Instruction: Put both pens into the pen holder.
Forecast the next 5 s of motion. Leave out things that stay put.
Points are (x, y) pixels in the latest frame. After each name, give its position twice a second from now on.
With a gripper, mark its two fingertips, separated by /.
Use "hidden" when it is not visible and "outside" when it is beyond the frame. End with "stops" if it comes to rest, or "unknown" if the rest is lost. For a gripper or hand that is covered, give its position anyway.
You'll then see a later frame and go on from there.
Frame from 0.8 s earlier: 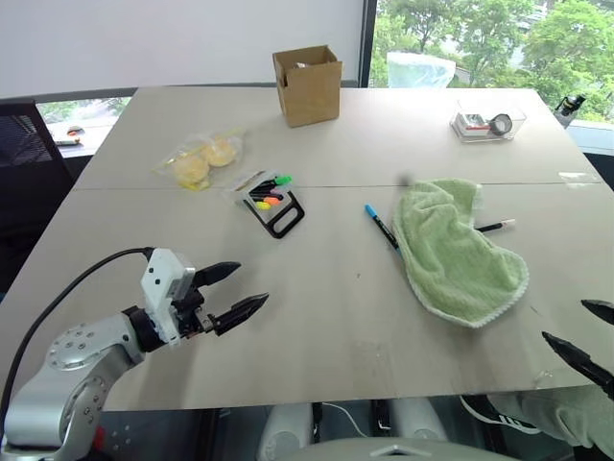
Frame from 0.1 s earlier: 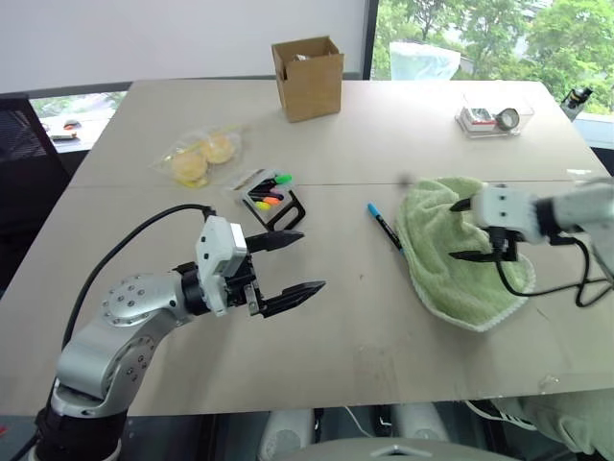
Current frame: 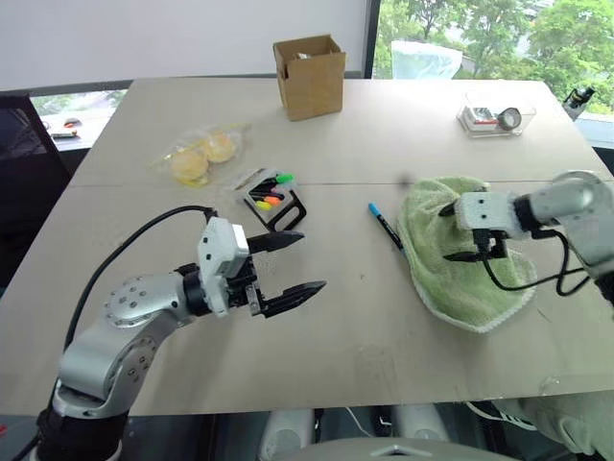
green towel: (458, 252) (455, 245) (518, 184) (581, 150) (598, 211) (589, 229) stops
left gripper: (305, 235)/(327, 282) (304, 232)/(330, 279) (309, 219)/(336, 264) (314, 208)/(340, 252) (318, 211)/(343, 255) (322, 222)/(345, 266) (323, 227)/(345, 275) (322, 227)/(346, 276) (322, 209)/(352, 240) (329, 217)/(357, 250) (327, 221)/(356, 255)
right gripper: (438, 214)/(442, 256) (433, 220)/(435, 234) outside outside (601, 207)/(601, 214) (591, 184)/(573, 211) (505, 183)/(493, 222) (490, 215)/(489, 229) (462, 208)/(460, 213) (491, 212)/(485, 245) (486, 232)/(484, 239)

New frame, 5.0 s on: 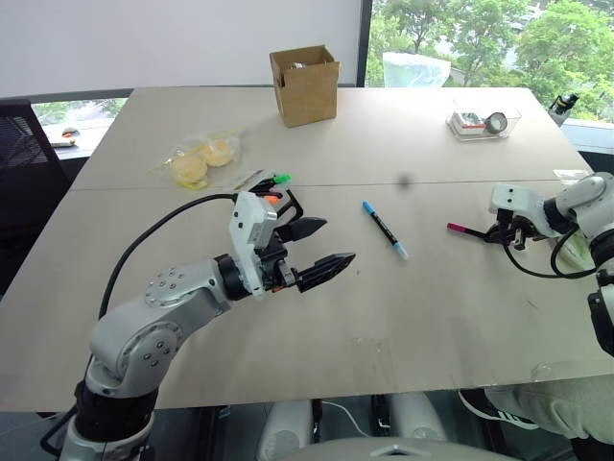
black pen with pink cap: (482, 235) (412, 228) (355, 222) (314, 192) (287, 179) (273, 185) (264, 185) stops
black pen with blue cap: (389, 231) (389, 231) (389, 231) (389, 231) (389, 231) (389, 231) (389, 231) (390, 233) (352, 231) (331, 230) (287, 185)
left gripper: (327, 221)/(356, 255) (342, 208)/(359, 224) (351, 197)/(359, 198) (327, 165)/(333, 173) (312, 157)/(317, 167) (289, 151)/(304, 179) (293, 189)/(314, 227) (314, 223)/(337, 247) (336, 209)/(348, 214) (339, 198)/(345, 200) (321, 151)/(327, 159)
right gripper: (486, 232)/(484, 239) (416, 229)/(412, 236) (356, 225)/(352, 234) (383, 199)/(366, 227) (405, 191)/(379, 231) (398, 198)/(373, 242) (395, 216)/(371, 247) (398, 234)/(385, 245) (367, 242)/(362, 250) (354, 242)/(348, 254) (377, 221)/(363, 253)

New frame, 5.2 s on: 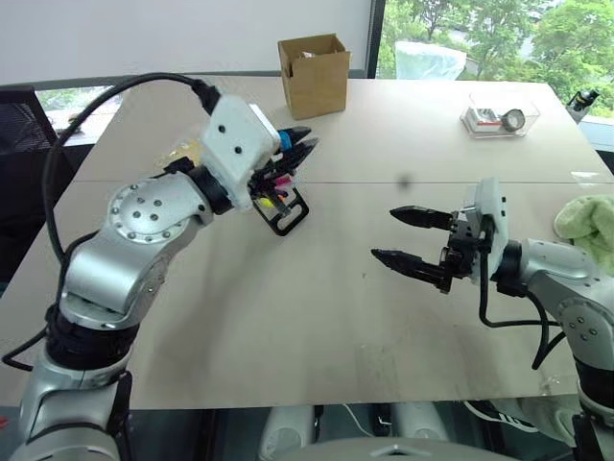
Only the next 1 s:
black pen with blue cap: (267, 163) hidden (259, 190)
left gripper: (312, 129)/(319, 139) (306, 161)/(310, 171) (273, 134)/(306, 175)
right gripper: (390, 211)/(371, 252) (391, 209)/(372, 249) (395, 198)/(372, 246)

